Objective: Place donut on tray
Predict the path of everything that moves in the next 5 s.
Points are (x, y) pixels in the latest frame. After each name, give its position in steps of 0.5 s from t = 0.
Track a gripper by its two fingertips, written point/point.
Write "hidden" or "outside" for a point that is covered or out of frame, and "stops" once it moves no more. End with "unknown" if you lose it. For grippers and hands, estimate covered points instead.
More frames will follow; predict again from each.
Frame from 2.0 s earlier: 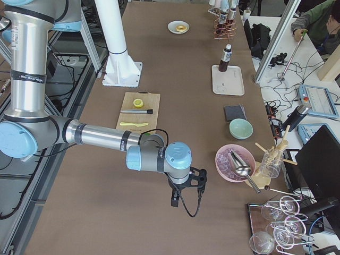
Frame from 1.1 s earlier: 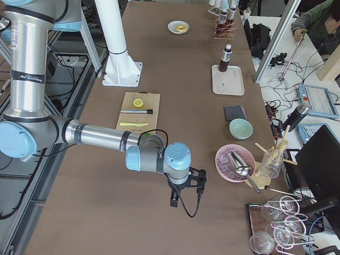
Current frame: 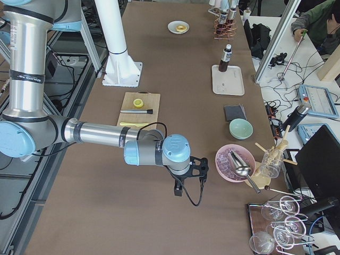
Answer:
white plate: (178, 27) (178, 27) (178, 27) (178, 27) (178, 28) (178, 28) (182, 33) (187, 39) (192, 44) (190, 54) (188, 63)
glazed donut: (181, 28) (181, 28) (181, 28) (181, 28) (181, 29) (181, 29) (185, 34) (190, 40) (196, 45) (195, 55) (193, 64)
robot's left gripper: outside/(193, 2) (191, 12)/(190, 15) (186, 21)/(184, 23) (183, 23)/(181, 25) (181, 25)/(180, 26) (180, 26)/(180, 26) (183, 26)/(183, 26) (189, 30)/(189, 30) (192, 40)/(192, 40) (183, 52)/(183, 52) (176, 62)/(177, 62)
robot's right gripper: (185, 163)/(184, 183) (185, 163)/(184, 182) (183, 163)/(182, 182) (183, 164)/(181, 183) (182, 164)/(180, 183) (182, 163)/(181, 183) (183, 162)/(181, 181) (189, 148)/(186, 165) (195, 120)/(192, 134) (193, 98)/(188, 111) (189, 83)/(182, 94)

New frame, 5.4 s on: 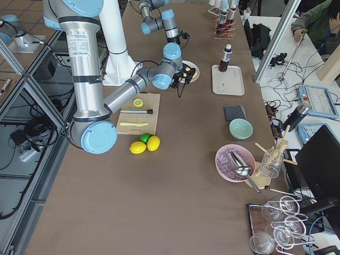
white plate: (186, 72) (187, 72) (188, 72) (188, 72) (187, 71) (188, 71) (188, 70) (192, 71) (198, 74) (205, 77) (219, 79)
glazed donut: (191, 73) (191, 73) (192, 72) (192, 72) (191, 72) (192, 72) (192, 71) (195, 72) (202, 75) (209, 79) (223, 80)
robot's left gripper: (180, 66)/(180, 66) (180, 66)/(181, 66) (180, 66)/(181, 66) (180, 66)/(180, 66) (179, 66)/(180, 66) (179, 66)/(179, 66) (179, 66)/(179, 66) (177, 63)/(179, 64) (178, 50)/(180, 51) (182, 38)/(183, 40) (183, 34)/(183, 35)
robot's right gripper: (180, 77)/(174, 86) (174, 76)/(169, 84) (174, 76)/(170, 83) (176, 76)/(172, 82) (178, 75)/(175, 79) (178, 76)/(175, 78) (177, 76)/(176, 77) (177, 77)/(177, 78) (179, 79)/(179, 80) (196, 83)/(195, 83) (214, 83)/(213, 83)

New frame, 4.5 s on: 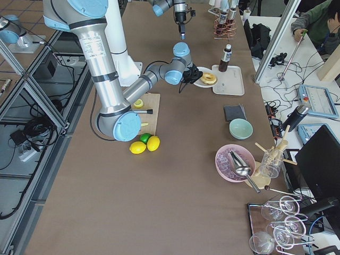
white plate: (204, 77) (218, 79) (231, 80) (229, 82) stops
glazed donut: (208, 79) (222, 80) (235, 82) stops
robot's left gripper: (182, 39)/(183, 40) (183, 34)/(183, 35) (183, 34)/(183, 35) (184, 34)/(184, 36) (184, 34)/(185, 35) (187, 27)/(186, 29) (194, 14)/(191, 17) (197, 1)/(193, 4) outside/(191, 1) outside/(190, 2) outside/(189, 2)
robot's right gripper: (195, 83)/(194, 83) (213, 83)/(212, 83) (218, 84)/(218, 84) (217, 81)/(214, 83) (220, 77)/(211, 85) (215, 95)/(207, 106) (200, 131)/(195, 146) (189, 162)/(188, 180) (180, 174)/(179, 193) stops

